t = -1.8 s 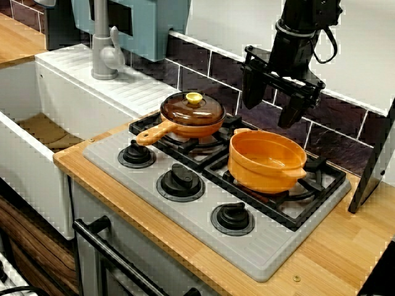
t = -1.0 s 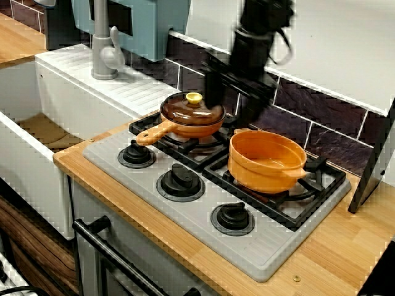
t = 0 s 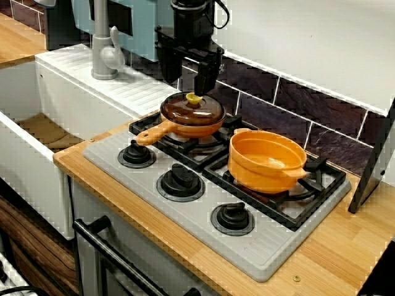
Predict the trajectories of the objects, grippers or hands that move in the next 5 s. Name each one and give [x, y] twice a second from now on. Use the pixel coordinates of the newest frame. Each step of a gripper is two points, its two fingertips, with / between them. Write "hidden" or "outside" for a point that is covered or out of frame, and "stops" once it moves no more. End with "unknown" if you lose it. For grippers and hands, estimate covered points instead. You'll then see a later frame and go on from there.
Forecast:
tinted glass lid with yellow knob: [193, 109] [193, 109] [193, 109] [193, 109] [194, 110] [195, 112] [213, 102] [234, 90] [260, 100] [268, 119] [272, 131]
black robot gripper: [172, 82]/[201, 94] [181, 79]/[210, 92] [183, 88]/[212, 101] [185, 96]/[214, 110] [188, 101]/[211, 110] [190, 104]/[206, 109] [207, 93]/[223, 98] [228, 79]/[244, 85] [255, 88]/[272, 95] [262, 107]/[279, 114] [266, 120]/[283, 127]

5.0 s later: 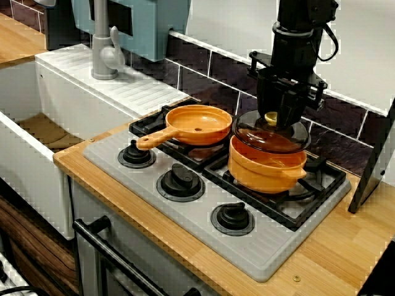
tinted glass lid with yellow knob: [272, 131] [273, 144] [273, 147] [267, 146] [264, 146] [261, 145] [258, 145] stops
orange two-handled pot: [267, 161] [267, 161] [267, 162] [264, 161] [263, 160] [260, 159] [257, 159] stops
black robot gripper: [266, 120]/[283, 127] [268, 132]/[285, 140] [268, 134]/[285, 143] [262, 134]/[279, 142] [254, 128]/[280, 142] [247, 123]/[278, 138] [233, 108]/[266, 120] [208, 87]/[241, 94] [185, 97]/[214, 110] [166, 101]/[192, 117] [154, 110]/[180, 125]

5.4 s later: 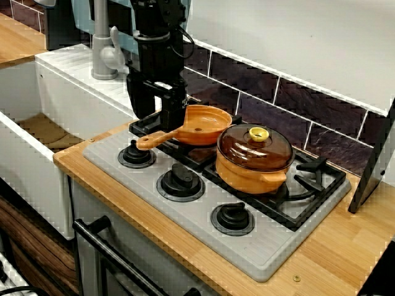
orange frying pan: [190, 126] [190, 126] [190, 126] [189, 126] [189, 126] [188, 121] [190, 111] [196, 94] [196, 85] [194, 79] [190, 76]
black robot gripper: [144, 118]/[171, 131] [144, 125]/[171, 138] [139, 136]/[166, 150] [140, 141]/[161, 152] [141, 146]/[157, 154] [140, 139]/[157, 146] [141, 127]/[159, 135] [145, 109]/[163, 117] [143, 100]/[160, 106] [140, 93]/[156, 96] [137, 89]/[151, 92]

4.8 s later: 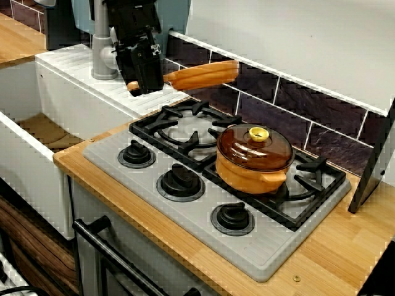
orange frying pan: [191, 76] [190, 78] [191, 79] [196, 74] [205, 70] [220, 57] [230, 52] [234, 53] [223, 62] [200, 68] [186, 78]
black robot gripper: [137, 89]/[151, 92] [136, 91]/[150, 94] [137, 94]/[152, 97] [143, 91]/[159, 97] [152, 89]/[168, 98] [164, 81]/[179, 91] [171, 80]/[184, 91] [173, 84]/[185, 96] [164, 91]/[177, 102] [146, 93]/[159, 103] [135, 101]/[149, 111]

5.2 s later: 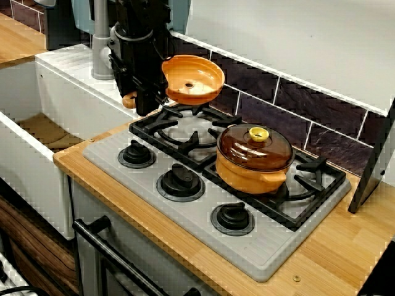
orange frying pan: [181, 81] [174, 93] [171, 105] [170, 111] [173, 113] [174, 114] stops
black robot gripper: [131, 104]/[144, 115] [125, 115]/[140, 126] [124, 125]/[137, 136] [123, 129]/[137, 140] [124, 130]/[138, 140] [123, 127]/[141, 140] [120, 122]/[144, 139] [128, 111]/[153, 129] [157, 94]/[181, 110] [185, 77]/[208, 92] [204, 65]/[224, 80]

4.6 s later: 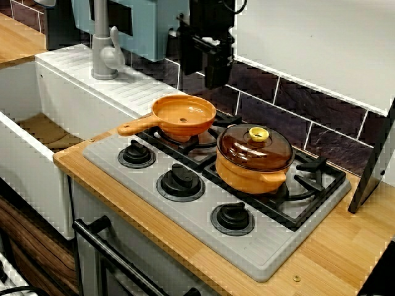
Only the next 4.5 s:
tinted glass lid with yellow knob: [256, 146] [256, 146] [256, 146] [256, 146] [256, 146] [256, 146] [255, 146] [250, 142] [227, 115] [190, 70]
orange two-handled pot: [254, 160] [254, 160] [254, 160] [254, 160] [254, 160] [254, 160] [254, 159] [251, 158] [238, 154] [239, 154]
black robot gripper: [191, 73]/[214, 88] [210, 67]/[229, 83] [237, 77]/[251, 96] [253, 92]/[265, 113] [255, 108]/[266, 131] [250, 119]/[261, 143] [251, 130]/[260, 148] [248, 132]/[254, 142] [222, 109]/[227, 120] [184, 58]/[189, 66]

